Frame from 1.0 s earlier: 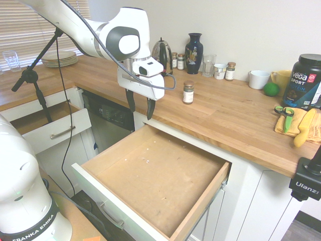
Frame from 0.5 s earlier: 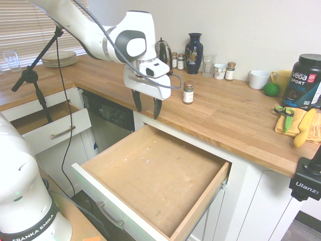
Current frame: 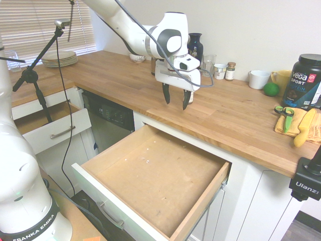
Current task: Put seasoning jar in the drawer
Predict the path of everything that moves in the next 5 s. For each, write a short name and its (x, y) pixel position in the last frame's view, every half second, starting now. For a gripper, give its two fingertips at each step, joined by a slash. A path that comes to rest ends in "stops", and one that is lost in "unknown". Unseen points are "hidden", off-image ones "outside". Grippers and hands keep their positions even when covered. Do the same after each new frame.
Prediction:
seasoning jar with white label: (188, 93) (188, 93) (188, 93) (188, 93) (186, 93) (186, 91) (181, 85) (168, 93) (158, 117) (157, 145) (157, 162)
gripper: (185, 107)/(170, 102) (196, 102)/(182, 97) (197, 98)/(183, 94) (196, 98)/(182, 94) (191, 100)/(183, 97) (190, 98)/(184, 96) (187, 90)/(180, 88) (174, 100)/(167, 97) (156, 133)/(149, 129) (158, 154)/(151, 150) (162, 169)/(156, 165)

